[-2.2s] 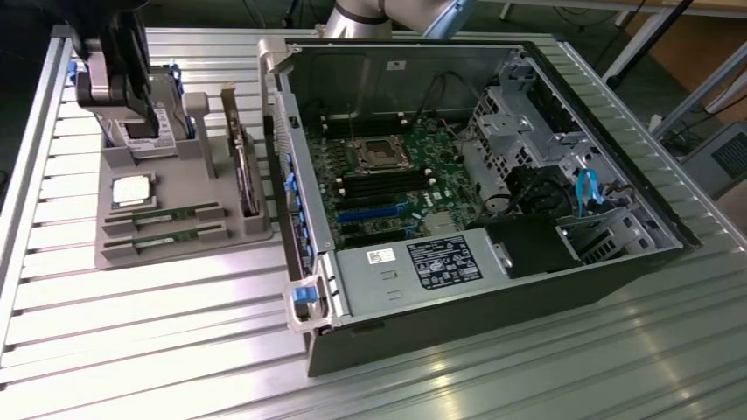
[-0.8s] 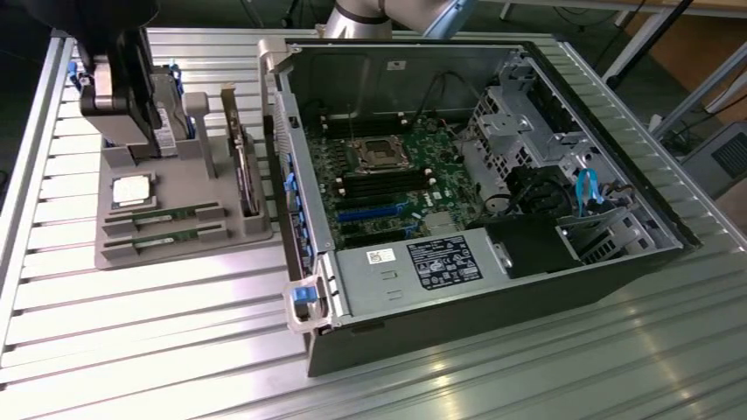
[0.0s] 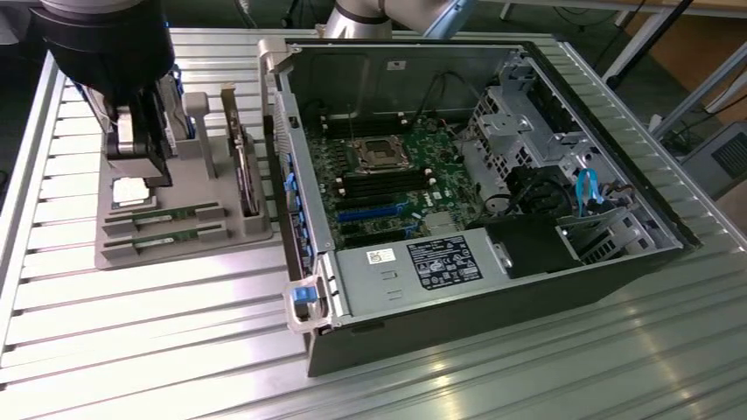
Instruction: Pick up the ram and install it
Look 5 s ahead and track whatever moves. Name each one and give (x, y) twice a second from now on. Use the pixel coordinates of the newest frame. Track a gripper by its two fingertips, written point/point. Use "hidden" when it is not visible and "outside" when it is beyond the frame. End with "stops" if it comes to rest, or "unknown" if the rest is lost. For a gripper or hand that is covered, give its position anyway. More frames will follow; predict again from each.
robot gripper: (146, 182)/(145, 174) (150, 196)/(149, 188) (154, 210)/(153, 202) (157, 219)/(156, 210) (158, 225)/(157, 217) (160, 231)/(159, 223) (159, 237)/(158, 229) (159, 243)/(158, 234) stops

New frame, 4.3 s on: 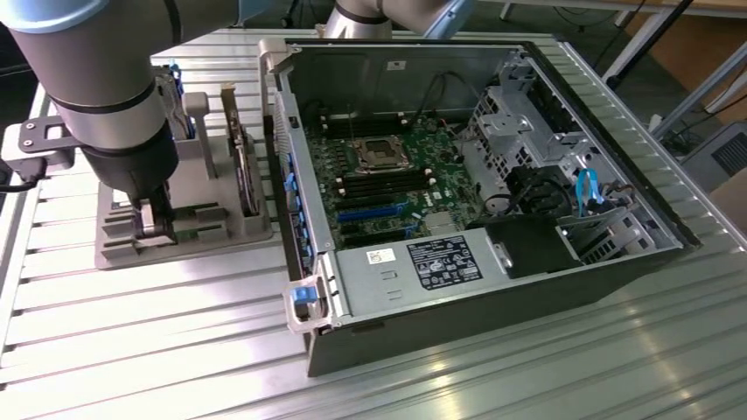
green RAM stick: (163, 239) (162, 237) (161, 234) (160, 231) (159, 229) (154, 220) (150, 211) (145, 202) (140, 193) (135, 184) (127, 170)
robot gripper: (158, 243)/(156, 237) (156, 240)/(155, 235) (155, 237)/(154, 232) (154, 235)/(153, 230) (153, 232)/(152, 228) (148, 223)/(147, 218) (143, 214)/(141, 209) (137, 205)/(136, 200) (132, 195)/(131, 190) (126, 185)/(125, 180) (118, 170)/(117, 166)

